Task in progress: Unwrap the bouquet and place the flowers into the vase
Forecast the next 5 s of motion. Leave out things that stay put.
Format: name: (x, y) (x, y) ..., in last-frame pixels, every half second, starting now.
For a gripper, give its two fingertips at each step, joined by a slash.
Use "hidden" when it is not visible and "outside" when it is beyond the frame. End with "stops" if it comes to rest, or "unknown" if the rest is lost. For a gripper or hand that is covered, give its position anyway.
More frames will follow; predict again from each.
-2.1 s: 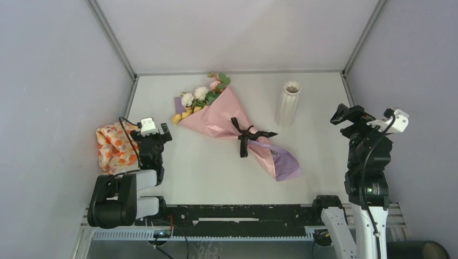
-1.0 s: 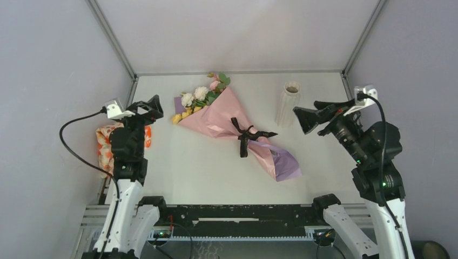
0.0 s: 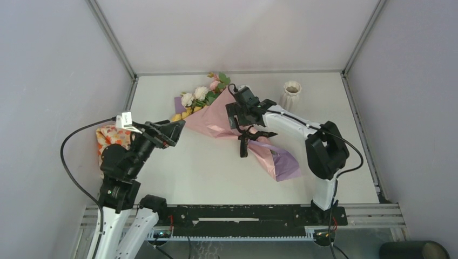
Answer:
flower bouquet in pink paper: (228, 123) (227, 124) (223, 134) (212, 146) stops
black ribbon: (248, 136) (247, 137) (237, 149) (222, 166) (220, 168) (219, 173) (217, 177) (215, 182) stops
robot's left gripper: (170, 120)/(183, 120) (180, 127)/(193, 127) (183, 137)/(196, 135) (186, 144)/(199, 141) (187, 145)/(199, 142) (188, 146)/(200, 142) (188, 150)/(201, 145) (189, 148)/(201, 143) (191, 147)/(203, 142) (197, 149)/(209, 145) (199, 150)/(211, 145)
robot's right gripper: (234, 124)/(252, 119) (236, 120)/(251, 117) (236, 132)/(236, 132) (220, 146)/(228, 145) (226, 145)/(230, 144) (221, 181)/(221, 181) (216, 187)/(222, 183) (220, 173)/(229, 169) (227, 166)/(236, 162) (224, 171)/(233, 166) (227, 173)/(230, 172)

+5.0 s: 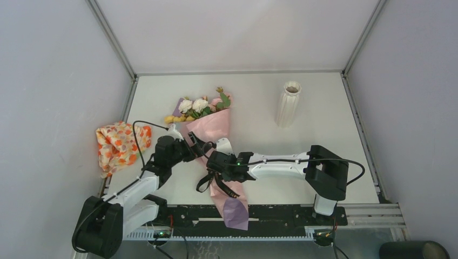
flower bouquet in pink paper: (213, 147) (215, 145) (217, 143) (220, 140) (223, 138) (224, 140) (224, 140) (224, 140) (224, 140) (222, 141) (218, 145)
black ribbon: (216, 182) (219, 174) (221, 167) (225, 159) (231, 156) (234, 160) (234, 160) (233, 158) (232, 157) (230, 157) (226, 160)
robot's left gripper: (199, 150)/(211, 145) (200, 153)/(212, 148) (204, 148)/(216, 143) (207, 146)/(218, 141) (209, 146)/(218, 141) (195, 127)/(206, 130) (211, 146)/(226, 150) (217, 153)/(236, 160) (219, 153)/(238, 159) (205, 156)/(221, 158) (198, 153)/(213, 152)
robot's right gripper: (227, 173)/(230, 172) (228, 171)/(228, 171) (231, 164)/(231, 164) (238, 153)/(238, 153) (244, 147)/(244, 147) (240, 148)/(240, 148) (241, 144)/(241, 144) (237, 147)/(237, 147) (234, 147)/(234, 147) (232, 146)/(232, 146) (224, 147)/(224, 147)

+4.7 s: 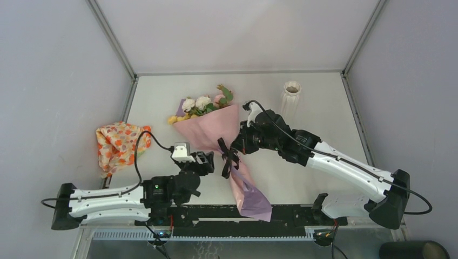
black ribbon: (229, 157) (223, 163) (227, 164) (228, 164) (228, 164) (228, 164) (227, 164) (230, 162) (232, 161) (236, 161) (239, 158)
robot's right gripper: (232, 145)/(232, 145) (223, 146)/(223, 146) (222, 141)/(234, 137) (227, 150)/(238, 145) (227, 162)/(237, 158) (227, 158)/(234, 155) (226, 162)/(229, 161) (226, 159)/(226, 159) (228, 153)/(228, 153) (227, 148)/(227, 148) (237, 133)/(237, 133)

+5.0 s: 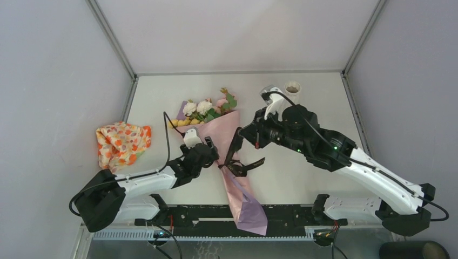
flower bouquet in pink paper: (220, 150) (220, 150) (220, 150) (220, 150) (220, 150) (222, 149) (223, 149) (224, 148) (228, 145) (233, 142) (241, 138)
black ribbon: (239, 157) (242, 147) (240, 148) (241, 159) (239, 162) (239, 161) (240, 161) (240, 161) (249, 151) (258, 140) (269, 133)
robot's left gripper: (200, 152)/(215, 147) (202, 152)/(217, 148) (202, 151)/(217, 147) (203, 154)/(218, 150) (202, 154)/(218, 150) (202, 154)/(217, 150) (202, 154)/(217, 150) (206, 156)/(221, 152) (207, 156)/(222, 151) (207, 155)/(222, 151) (214, 149)/(229, 147)
robot's right gripper: (240, 131)/(240, 131) (261, 112)/(261, 112) (246, 104)/(254, 103) (243, 134)/(251, 131) (235, 164)/(241, 160) (229, 167)/(236, 162) (231, 166)/(233, 165) (235, 159)/(235, 159) (252, 141)/(252, 141) (273, 120)/(273, 120) (283, 114)/(283, 114)

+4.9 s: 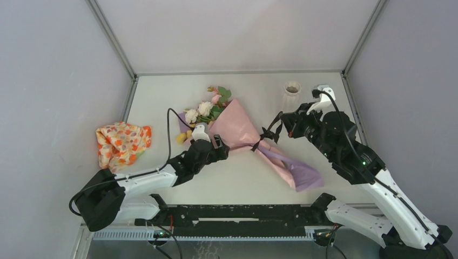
flower bouquet in pink paper: (241, 137) (242, 140) (242, 141) (241, 142) (240, 143) (231, 146) (225, 148) (224, 149) (224, 146) (222, 145) (217, 146)
black ribbon: (269, 133) (268, 136) (267, 138) (267, 138) (266, 139) (267, 139) (269, 138) (270, 150) (267, 154) (264, 154) (263, 153)
robot's left gripper: (213, 149)/(228, 147) (230, 145)/(242, 149) (250, 147)/(259, 153) (258, 153)/(264, 159) (259, 156)/(259, 156) (240, 155)/(240, 155) (228, 157)/(228, 157) (224, 155)/(224, 155) (223, 149)/(223, 149) (219, 145)/(219, 145) (217, 145)/(217, 145)
robot's right gripper: (282, 114)/(282, 114) (278, 114)/(278, 114) (272, 118)/(272, 118) (269, 119)/(269, 119) (270, 118)/(270, 118) (284, 117)/(284, 117) (306, 114)/(306, 114) (306, 117)/(318, 120) (255, 148)/(266, 144) (236, 153)/(247, 149) (221, 154)/(231, 150)

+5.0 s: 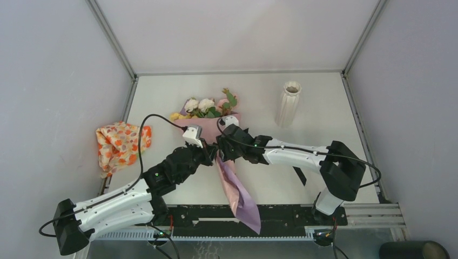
flower bouquet in pink paper: (217, 146) (214, 143) (211, 136) (212, 136) (214, 136) (213, 151) (213, 156) (208, 156) (206, 157) stops
black ribbon: (263, 153) (254, 151) (242, 148) (243, 147) (244, 147) (241, 157) (238, 161) (235, 163) (233, 164) (231, 164) (229, 164)
robot's left gripper: (217, 145)/(217, 145) (196, 143)/(196, 143) (170, 145)/(170, 145) (172, 149)/(172, 149) (174, 150)/(174, 150) (175, 143)/(175, 143) (178, 140)/(178, 140) (173, 131)/(173, 131) (171, 133)/(171, 133) (175, 133)/(175, 133) (176, 133)/(176, 133)
robot's right gripper: (220, 154)/(230, 150) (229, 147)/(240, 145) (244, 142)/(255, 141) (253, 138)/(263, 140) (258, 138)/(268, 140) (251, 144)/(262, 143) (241, 157)/(252, 153) (222, 162)/(234, 157) (215, 163)/(225, 157) (209, 175)/(219, 168) (210, 181)/(221, 173)

